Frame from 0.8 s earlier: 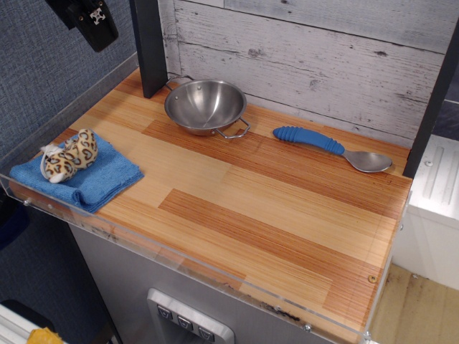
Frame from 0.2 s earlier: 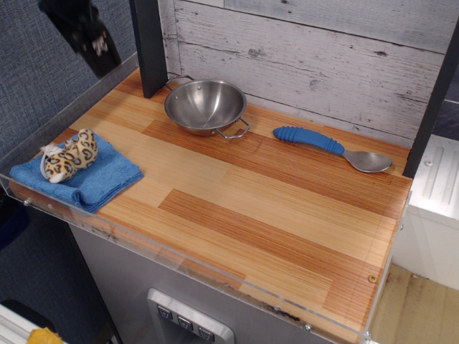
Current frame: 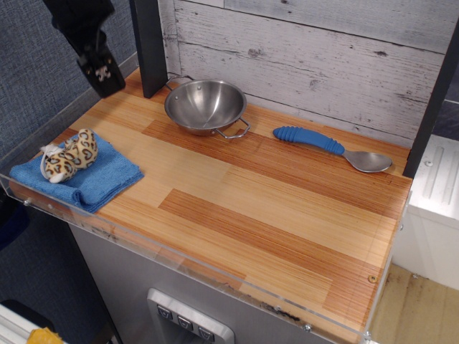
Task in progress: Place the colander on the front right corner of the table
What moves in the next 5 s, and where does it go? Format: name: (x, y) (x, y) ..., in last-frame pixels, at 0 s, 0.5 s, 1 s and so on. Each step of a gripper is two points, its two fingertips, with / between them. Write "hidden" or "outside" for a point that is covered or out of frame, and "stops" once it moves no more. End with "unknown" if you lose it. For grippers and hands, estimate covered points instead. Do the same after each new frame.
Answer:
steel colander: (206, 107) (206, 107) (206, 107) (203, 105) (203, 101) (207, 92) (211, 83) (236, 120) (273, 187) (296, 224) (308, 231)
black robot gripper: (106, 96)/(121, 86) (137, 125)/(146, 110) (178, 156)/(191, 122) (188, 147)/(196, 128) (194, 137)/(199, 128) (194, 126)/(199, 117) (193, 116)/(199, 107) (208, 160)/(215, 149) (239, 234)/(245, 222) (267, 273)/(273, 259) (285, 277)/(290, 262)

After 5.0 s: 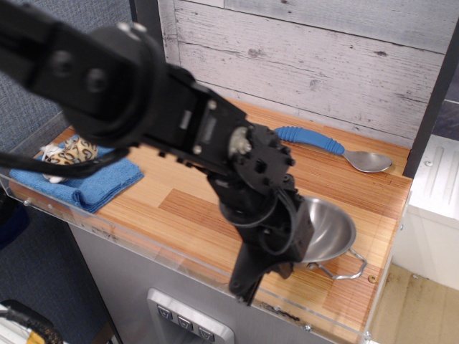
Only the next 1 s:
black robot gripper: (285, 277)/(290, 262) (292, 276)/(299, 258) (281, 286)/(299, 249)

